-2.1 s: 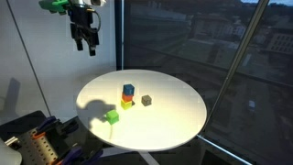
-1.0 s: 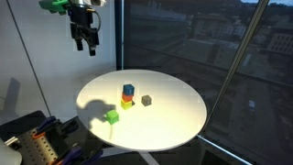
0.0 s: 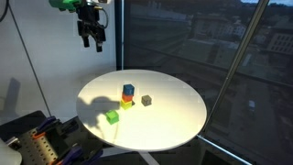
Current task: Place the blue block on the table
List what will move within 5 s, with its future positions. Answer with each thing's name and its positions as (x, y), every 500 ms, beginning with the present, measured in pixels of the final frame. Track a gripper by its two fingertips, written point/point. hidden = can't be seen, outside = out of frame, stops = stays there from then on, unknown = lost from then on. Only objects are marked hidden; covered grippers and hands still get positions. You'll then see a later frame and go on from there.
gripper: (99, 52)/(87, 48) (110, 48)/(98, 45) (119, 50)/(108, 47) (125, 58)/(115, 54) (131, 62)/(121, 58) (135, 65)/(125, 61) (136, 71)/(127, 67) (136, 77)/(126, 72) (136, 77)/(126, 72) (137, 77)/(127, 72) (135, 80)/(126, 75)

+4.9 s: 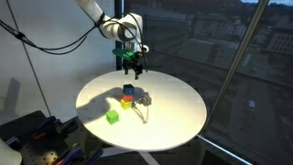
blue block: (129, 90) (129, 90) (129, 90) (129, 90) (129, 90) (129, 90) (128, 90) (128, 90) (127, 87) (125, 82) (121, 79)
gripper: (136, 79)/(127, 75) (133, 84)/(124, 79) (132, 88)/(123, 83) (132, 89)/(123, 84) (133, 90)/(125, 84) (132, 90)/(126, 85) (132, 93)/(127, 89) (131, 93)/(127, 90) (131, 89)/(128, 86) (129, 85)/(125, 82) (125, 82)/(121, 79)

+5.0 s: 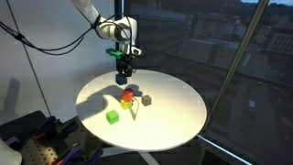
blue block: (121, 79) (118, 79) (116, 82) (116, 85) (116, 87) (116, 87) (115, 87) (113, 86) (109, 87) (108, 90) (108, 93)
gripper: (125, 82)/(121, 79) (122, 81)/(117, 79) (119, 84)/(114, 82) (120, 87)/(115, 86) (120, 89)/(115, 87) (120, 89)/(115, 87) (119, 89)/(114, 87) (117, 88)/(112, 86) (113, 89)/(108, 87) (112, 92)/(107, 90) (111, 95)/(106, 93)

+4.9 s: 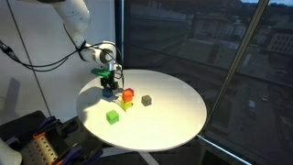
gripper: (112, 94)/(107, 92) (111, 97)/(106, 95) (113, 96)/(104, 93) (112, 96)/(103, 93) (113, 91)/(104, 88) (115, 86)/(106, 83) (115, 83)/(107, 80) (115, 80)/(107, 77) (113, 75)/(105, 72) (110, 72)/(102, 68) (107, 70)/(99, 65)

